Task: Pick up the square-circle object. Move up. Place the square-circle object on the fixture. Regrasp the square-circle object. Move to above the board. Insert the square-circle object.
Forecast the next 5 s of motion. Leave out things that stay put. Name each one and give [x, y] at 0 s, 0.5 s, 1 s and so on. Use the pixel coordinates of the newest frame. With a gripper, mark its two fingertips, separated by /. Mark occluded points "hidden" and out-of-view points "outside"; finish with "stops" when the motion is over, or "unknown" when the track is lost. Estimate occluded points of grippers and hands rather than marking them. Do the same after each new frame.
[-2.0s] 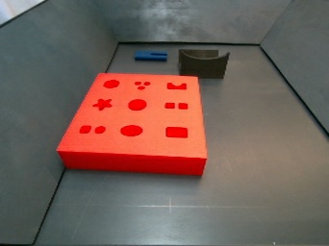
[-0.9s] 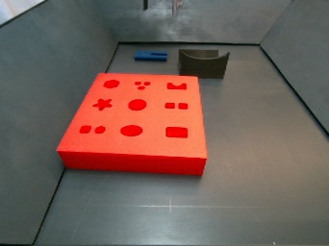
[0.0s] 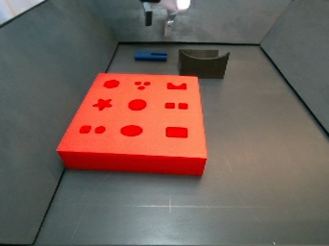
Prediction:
blue two-pronged peg: [151, 56] [151, 56] [151, 56] [151, 56] [151, 56] [150, 58] [149, 56] [151, 51] [151, 38] [150, 20] [151, 7]
gripper: [167, 36]/[151, 28] [161, 53]/[154, 41] [156, 59]/[156, 47] [156, 63]/[159, 51] [156, 66]/[159, 54] [157, 63]/[158, 58] [157, 64]/[158, 59] [158, 56]/[160, 51] [159, 43]/[160, 38] [159, 25]/[160, 21] [158, 4]/[160, 1]

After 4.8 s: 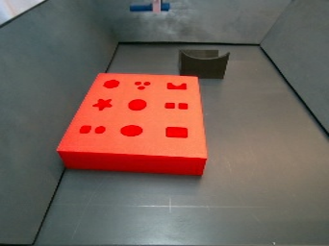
blue two-pronged peg: [150, 7] [153, 6] [170, 23] [187, 22] [205, 22] [205, 8] [205, 1] [205, 9] [204, 30] [203, 48] [204, 58]
gripper: [159, 13]/[160, 10] [163, 9]/[163, 6] [184, 27]/[178, 23] [205, 35]/[193, 31] [219, 22]/[204, 21] [215, 3]/[200, 5] [214, 3]/[199, 3] [212, 11]/[197, 11] [209, 39]/[195, 38] [208, 60]/[196, 59] [217, 60]/[189, 59]

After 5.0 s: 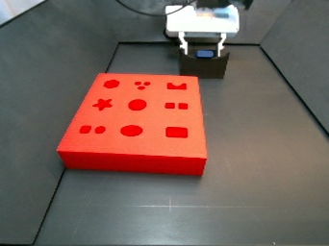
gripper: [217, 60]/[189, 59] [222, 39]/[192, 39] [228, 21]/[195, 20] [236, 2]/outside [235, 3]/outside [233, 1]/outside outside outside outside [223, 19]/[189, 18] [218, 41]/[187, 41]

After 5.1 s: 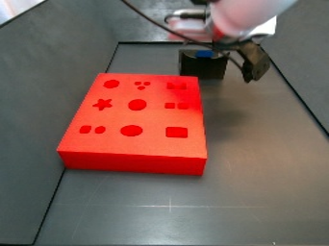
blue two-pronged peg: [204, 58] hidden [203, 31] [203, 12] hidden hidden hidden hidden hidden hidden [130, 20]
gripper: [218, 44]/[187, 44] [210, 58]/[193, 57] [209, 42]/[196, 41] [211, 15]/[197, 13] outside outside outside outside outside outside [147, 11]/[117, 9]

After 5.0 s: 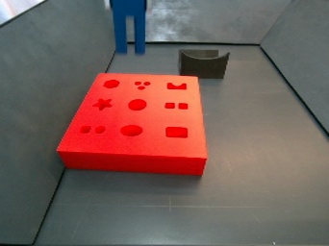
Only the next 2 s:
blue two-pronged peg: [130, 20] [117, 53] [96, 86] [91, 93] [85, 99]
gripper: [147, 11]/[117, 9] [134, 57]/[107, 56] [112, 88]/[87, 88] [101, 98]/[76, 98] [100, 102]/[75, 103]

